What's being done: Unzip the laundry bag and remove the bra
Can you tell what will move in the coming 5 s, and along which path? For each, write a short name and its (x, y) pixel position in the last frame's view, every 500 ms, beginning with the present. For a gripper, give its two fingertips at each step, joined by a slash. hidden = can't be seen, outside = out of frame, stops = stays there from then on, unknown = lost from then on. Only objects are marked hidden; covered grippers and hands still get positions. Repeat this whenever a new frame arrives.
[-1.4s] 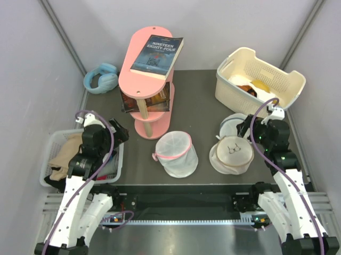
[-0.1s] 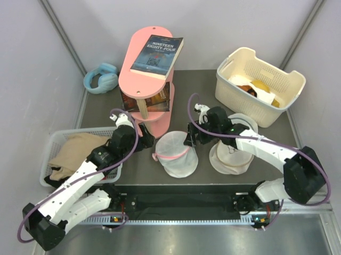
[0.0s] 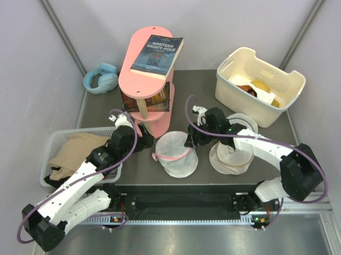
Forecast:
white mesh laundry bag with pink zipper: (176, 154) (175, 153) (175, 153) (175, 152) (173, 145) (173, 142) (174, 141) (174, 140) stops
robot's left gripper: (137, 142)/(153, 137) (141, 149)/(156, 143) (145, 153)/(156, 149) (156, 153)/(158, 152) (160, 140)/(160, 140) (164, 135)/(164, 135) (165, 131)/(165, 131) (166, 130)/(166, 130) (166, 131)/(166, 131) (165, 132)/(165, 132) (163, 132)/(163, 132)
robot's right gripper: (185, 145)/(193, 142) (185, 142)/(185, 142) (182, 140)/(182, 140) (179, 139)/(179, 139) (174, 124)/(184, 118) (181, 129)/(190, 124) (175, 142)/(181, 138) (171, 143)/(175, 142) (173, 142)/(174, 141) (174, 142)/(174, 142) (181, 139)/(181, 139)

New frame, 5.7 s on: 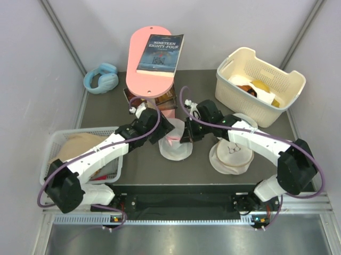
white mesh laundry bag with pink zipper: (175, 140) (174, 141) (173, 142) (172, 143) (171, 143) (170, 143) (170, 144) (169, 145) (167, 146) (165, 147) (163, 147)
robot's left gripper: (162, 135)/(174, 127) (156, 141)/(168, 131) (156, 144)/(163, 138) (159, 141)/(159, 141) (155, 141)/(155, 141) (153, 142)/(153, 142) (149, 146)/(159, 137) (150, 150)/(159, 140) (156, 148)/(156, 148) (152, 147)/(153, 146) (150, 148)/(150, 148)
robot's right gripper: (181, 142)/(181, 142) (168, 146)/(168, 146) (165, 149)/(165, 149) (165, 148)/(165, 148) (169, 149)/(169, 149) (174, 151)/(174, 151) (175, 150)/(175, 150) (164, 153)/(164, 153) (164, 153)/(164, 153) (169, 154)/(169, 154) (173, 153)/(173, 153)

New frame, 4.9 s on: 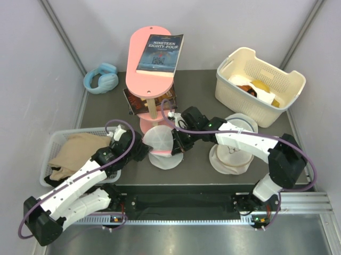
white mesh laundry bag with pink zipper: (163, 147) (164, 148) (159, 150) (158, 155) (154, 157) (155, 157) (154, 158) (158, 164) (158, 164) (155, 160) (156, 160)
robot's left gripper: (150, 148)/(150, 148) (140, 155)/(150, 146) (141, 159)/(150, 149) (143, 159)/(143, 159) (140, 157)/(140, 157) (141, 158)/(141, 158) (135, 163)/(146, 153) (135, 172)/(142, 165) (143, 166)/(143, 166) (142, 164)/(142, 164) (141, 156)/(141, 156)
robot's right gripper: (173, 153)/(173, 153) (172, 154)/(172, 154) (157, 159)/(157, 159) (152, 171)/(152, 171) (156, 168)/(156, 168) (167, 165)/(167, 165) (156, 171)/(156, 171) (147, 179)/(147, 179) (148, 178)/(148, 178) (162, 174)/(162, 174) (157, 171)/(157, 171)

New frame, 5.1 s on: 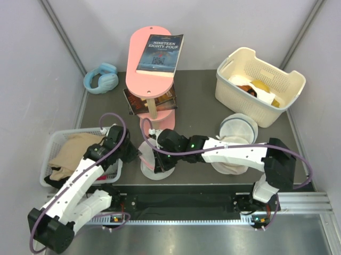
white mesh laundry bag with pink zipper: (156, 159) (157, 161) (158, 162) (157, 160) (156, 159) (156, 162) (156, 165) (159, 166) (157, 165) (156, 164) (160, 161)
black bra: hidden hidden hidden hidden (154, 167) (152, 168) hidden hidden hidden hidden (161, 162)
robot's left gripper: (139, 154)/(140, 153) (138, 160)/(144, 154) (142, 160)/(142, 160) (141, 160)/(141, 160) (141, 157)/(141, 157) (134, 164)/(144, 155) (137, 169)/(143, 164) (142, 167)/(142, 167) (141, 166)/(141, 166) (140, 164)/(140, 164) (139, 162)/(150, 153)
robot's right gripper: (155, 171)/(155, 171) (146, 172)/(146, 172) (146, 172)/(146, 172) (155, 174)/(155, 174) (163, 168)/(163, 168) (150, 173)/(150, 173) (144, 175)/(144, 175) (145, 176)/(145, 176) (156, 177)/(156, 177) (171, 168)/(171, 168) (177, 161)/(177, 161)

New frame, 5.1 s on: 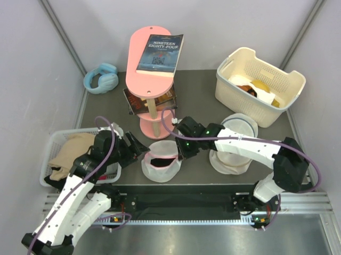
white mesh laundry bag with pink zipper: (161, 161) (161, 161) (161, 162) (162, 163) (163, 165) (163, 164) (164, 156) (164, 142) (169, 154) (171, 160) (171, 161)
black bra: (161, 162) (160, 163) (159, 164) (159, 163) (158, 163) (159, 162) (162, 153) (162, 139) (158, 152) (158, 156) (158, 158)
robot's left gripper: (137, 158)/(149, 149) (131, 155)/(145, 146) (130, 156)/(144, 146) (129, 160)/(143, 150) (134, 162)/(147, 154) (142, 156)/(151, 151) (147, 150)/(147, 150) (141, 145)/(141, 145) (139, 156)/(139, 156) stops
robot's right gripper: (179, 159)/(181, 158) (166, 148)/(177, 142) (152, 155)/(162, 147) (153, 160)/(161, 152) (161, 154)/(161, 154) (162, 151)/(162, 151) (172, 145)/(172, 144) (186, 115)/(186, 115) (197, 133)/(208, 135) (165, 140)/(178, 137) (150, 163)/(161, 157)

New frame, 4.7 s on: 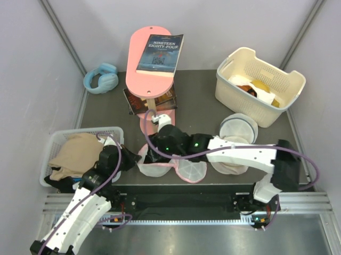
black bra: (158, 156) (158, 158) (158, 156) (158, 150) (164, 134) (194, 101) (236, 70) (256, 69) (268, 78) (266, 91) (265, 97)
robot's left gripper: (140, 157)/(140, 157) (141, 157)/(141, 157) (141, 158)/(141, 158) (141, 155)/(141, 155) (141, 155)/(141, 155) (140, 156)/(141, 156) (139, 155)/(139, 154) (137, 150)/(137, 150) stops
robot's right gripper: (149, 153)/(161, 147) (152, 163)/(164, 157) (156, 161)/(156, 161) (158, 144)/(158, 144) (169, 129)/(169, 129) (194, 95)/(194, 95) (261, 48)/(261, 48) (275, 56)/(275, 56) (280, 66)/(283, 67) (276, 66)/(296, 77) (200, 102)/(217, 104)

